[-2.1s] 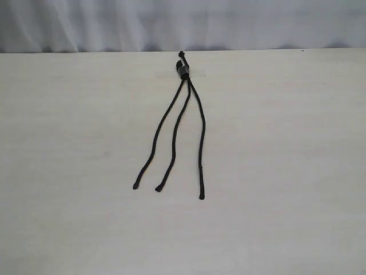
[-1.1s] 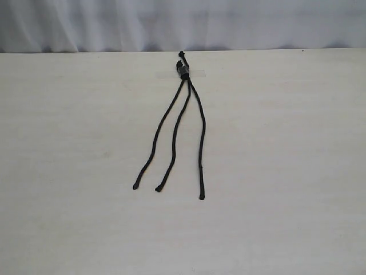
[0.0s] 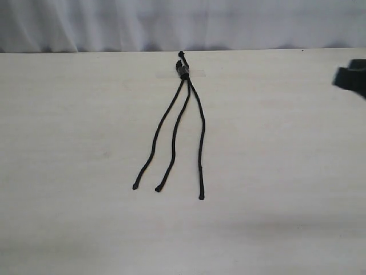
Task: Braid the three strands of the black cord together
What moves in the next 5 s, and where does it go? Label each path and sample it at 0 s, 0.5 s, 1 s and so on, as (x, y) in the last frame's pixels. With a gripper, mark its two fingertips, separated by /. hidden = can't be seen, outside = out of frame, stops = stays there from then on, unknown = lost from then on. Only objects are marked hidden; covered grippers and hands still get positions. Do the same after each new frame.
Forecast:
black three-strand cord: (178, 127) (178, 127) (178, 127) (178, 127) (178, 127) (178, 127) (177, 127) (172, 119) (167, 117) (164, 120) (164, 120)
robot's left gripper: outside (34, 56)/(34, 56) outside (144, 116)/(158, 123) (172, 145)/(185, 155) (172, 153)/(185, 162) (176, 160)/(178, 161) (157, 101)/(158, 102) (94, 91)/(95, 91) (91, 123)/(103, 128) (85, 56)/(86, 56)
robot's right gripper: (357, 65)/(360, 66) (259, 89)/(261, 89) (249, 100)/(252, 100) (279, 94)/(281, 94) (275, 83)/(277, 83) (275, 83)/(277, 83) (275, 82)/(277, 82) (275, 82)/(277, 82) (274, 82)/(277, 81) (274, 82)/(277, 81) (255, 85)/(257, 85)

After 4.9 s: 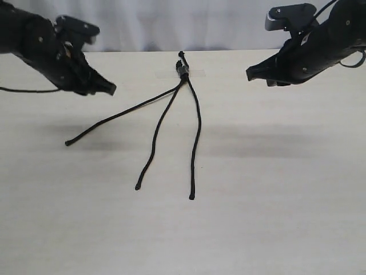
black three-strand cord: (164, 120) (164, 120) (164, 120) (168, 118) (175, 113) (182, 112) (183, 116) (184, 117) stops
robot's left gripper: (88, 90)/(99, 94) outside outside outside outside outside outside outside (79, 26)/(79, 26) (168, 113)/(182, 125) (194, 139)/(212, 154)
robot's right gripper: (268, 83)/(270, 83) (141, 140)/(160, 130) (140, 157)/(160, 146) (158, 151)/(160, 150) (204, 82)/(206, 81) (252, 92)/(254, 91) (253, 108)/(255, 107) (254, 122)/(263, 119) (259, 79)/(270, 75) (300, 39)/(302, 38) (309, 36)/(311, 36)

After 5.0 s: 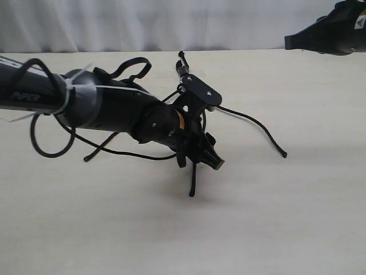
black three-strand cord: (186, 119) (186, 119) (182, 118) (170, 114) (170, 116) (176, 120) (176, 124) (176, 125) (176, 125) (176, 125) (180, 122)
robot's left gripper: (194, 139)/(212, 154) (190, 146)/(208, 161) (193, 156)/(195, 158) (118, 95)/(119, 95) (131, 128)/(131, 129) (160, 110)/(160, 110) (130, 129)/(131, 130) (125, 105)/(140, 115) (68, 11)/(68, 11) outside outside
robot's right gripper: (309, 36)/(311, 36) (309, 36)/(311, 36) (309, 36)/(311, 35) (308, 34)/(311, 34) (308, 32)/(310, 31) (308, 31)/(310, 31) (308, 31)/(310, 31) (298, 43)/(300, 43) (195, 110)/(203, 106) (153, 161)/(173, 150) (170, 142)/(172, 141)

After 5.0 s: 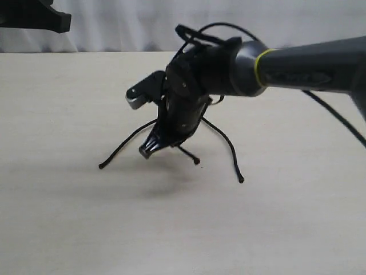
black three-strand cord: (180, 122) (181, 122) (181, 121) (182, 122) (185, 123) (187, 125) stops
robot's right gripper: (170, 142)/(172, 141) (235, 125)/(236, 124) (186, 159)/(187, 157) (219, 113)/(221, 112) (235, 136)/(237, 135) (231, 135)/(252, 123) (257, 39)/(259, 38) (321, 0)/outside outside stops

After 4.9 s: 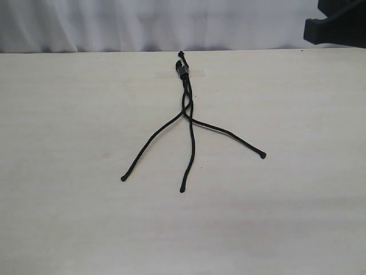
robot's right gripper: outside outside outside outside (338, 18)/(341, 17) outside outside outside outside outside outside

